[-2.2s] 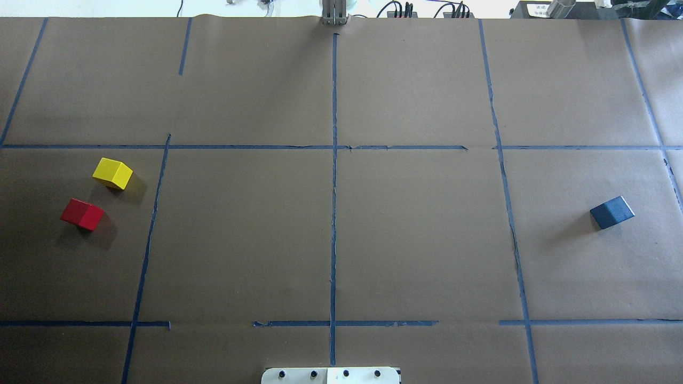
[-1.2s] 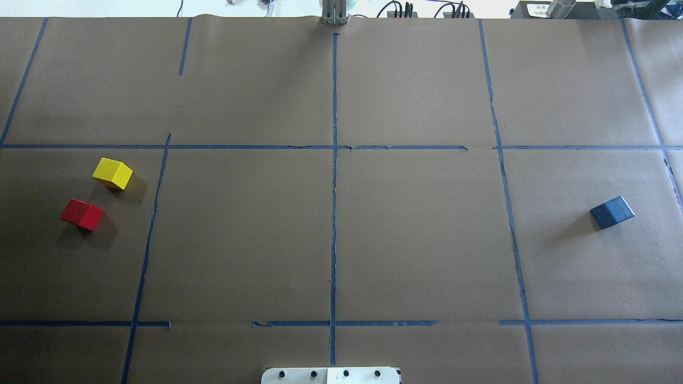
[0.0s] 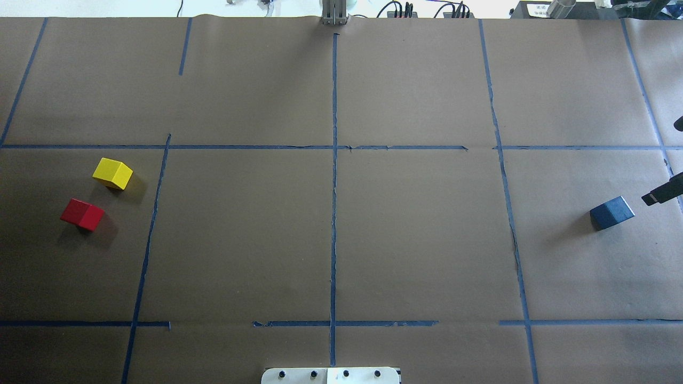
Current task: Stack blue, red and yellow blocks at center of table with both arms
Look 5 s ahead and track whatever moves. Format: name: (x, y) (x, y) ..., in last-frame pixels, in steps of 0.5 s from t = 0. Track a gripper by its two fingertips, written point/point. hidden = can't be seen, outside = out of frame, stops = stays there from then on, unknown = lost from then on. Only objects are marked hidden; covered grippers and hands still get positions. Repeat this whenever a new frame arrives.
blue block: (611, 212) (611, 212) (611, 212) (616, 213) (528, 213) (439, 212) (350, 211) (336, 218) (337, 222) (335, 225) (334, 228)
robot's right gripper: (647, 201)/(677, 184) (611, 203)/(641, 188) (597, 211)/(628, 199) (600, 213)/(622, 205) (555, 204)/(576, 199) (425, 206)/(448, 207) (339, 205)/(362, 210) (325, 212)/(348, 217) (327, 218)/(350, 221) (325, 221)/(348, 224) (325, 224)/(348, 226)

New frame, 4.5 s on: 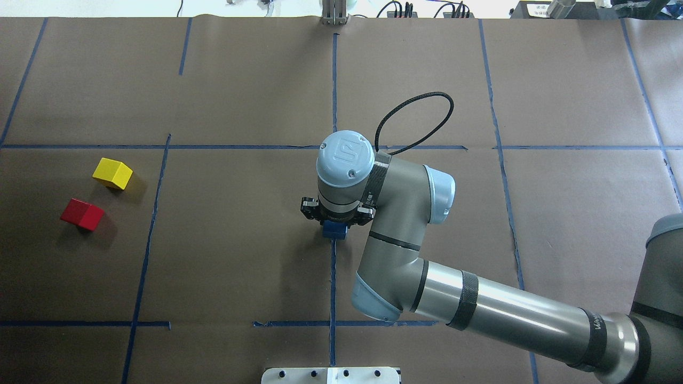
red block: (82, 214) (82, 214) (82, 214) (82, 214) (82, 214) (82, 214) (82, 215) (86, 213) (101, 203) (175, 207) (270, 215)
robot's left gripper: outside outside outside outside outside/(7, 187) (36, 196)/(71, 211) (58, 208)/(93, 221) (71, 208)/(103, 221) (90, 197)/(112, 204) (170, 204)/(195, 207) (262, 211)/(288, 212)
robot's right gripper: (325, 222)/(348, 224) (325, 224)/(347, 227) (318, 223)/(351, 225) (311, 204)/(352, 208) (350, 185)/(395, 191) (380, 190)/(425, 196) (381, 196)/(426, 201) (387, 196)/(432, 201) (415, 199)/(460, 202) (458, 195)/(504, 195) (489, 190)/(534, 188)

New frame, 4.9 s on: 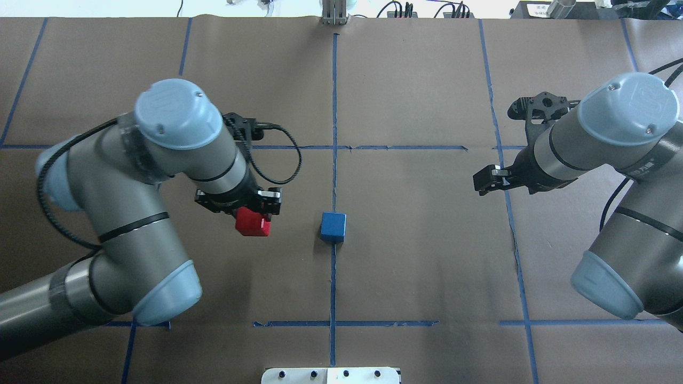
red block: (253, 221) (316, 199) (331, 214) stops
robot's left gripper: (240, 215)/(266, 216) (303, 196)/(329, 197) (318, 209)/(343, 212) (321, 214)/(345, 217) (322, 214)/(346, 218) (324, 214)/(348, 217) (321, 212)/(348, 216) (313, 208)/(356, 214) (260, 194)/(304, 202) (169, 159)/(210, 172) (108, 140)/(147, 151)
robot's right gripper: (482, 191)/(527, 189) (506, 188)/(551, 185) (514, 188)/(560, 184) (514, 190)/(559, 185) (513, 190)/(558, 186) (513, 190)/(558, 185) (512, 190)/(557, 185) (511, 190)/(556, 185) (513, 189)/(558, 184) (520, 188)/(566, 185) (532, 190)/(577, 188)

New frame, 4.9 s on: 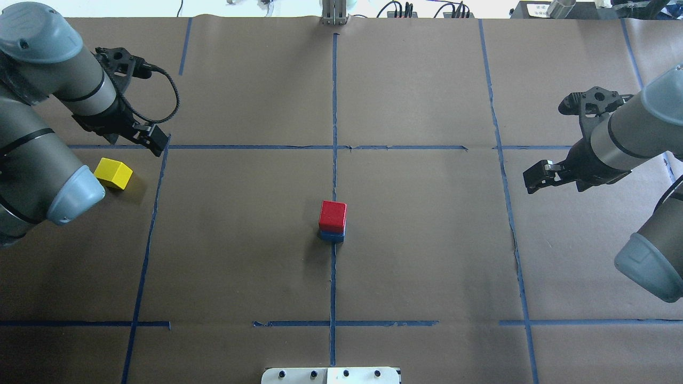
yellow block: (112, 173) (112, 173) (112, 173) (112, 173) (120, 173) (180, 161) (282, 176) (333, 206) stops
robot's left gripper: (119, 143)/(160, 154) (96, 143)/(133, 153) (89, 156)/(125, 165) (93, 163)/(128, 172) (112, 175)/(134, 182) (167, 155)/(189, 158) (272, 179)/(297, 179) (322, 208)/(349, 208) stops
robot's right gripper: (530, 189)/(575, 187) (532, 191)/(578, 189) (530, 190)/(576, 188) (529, 189)/(575, 188) (529, 189)/(575, 187) (530, 185)/(576, 184) (543, 172)/(590, 172) (548, 168)/(595, 168) stops

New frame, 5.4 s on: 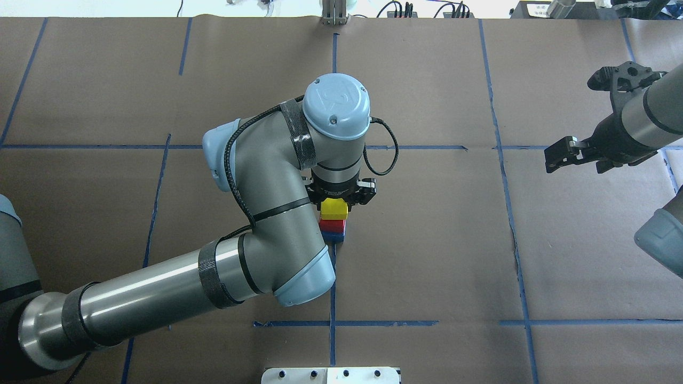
robot's left gripper: (322, 207)/(347, 208) (319, 208)/(345, 209) (316, 207)/(351, 208) (309, 201)/(355, 202) (224, 178)/(272, 181) (68, 148)/(112, 161) outside outside outside outside outside
robot's right gripper: (549, 169)/(595, 169) (548, 169)/(595, 169) (547, 169)/(594, 169) (548, 167)/(594, 167) (586, 153)/(631, 150) (646, 143)/outside outside outside outside outside outside

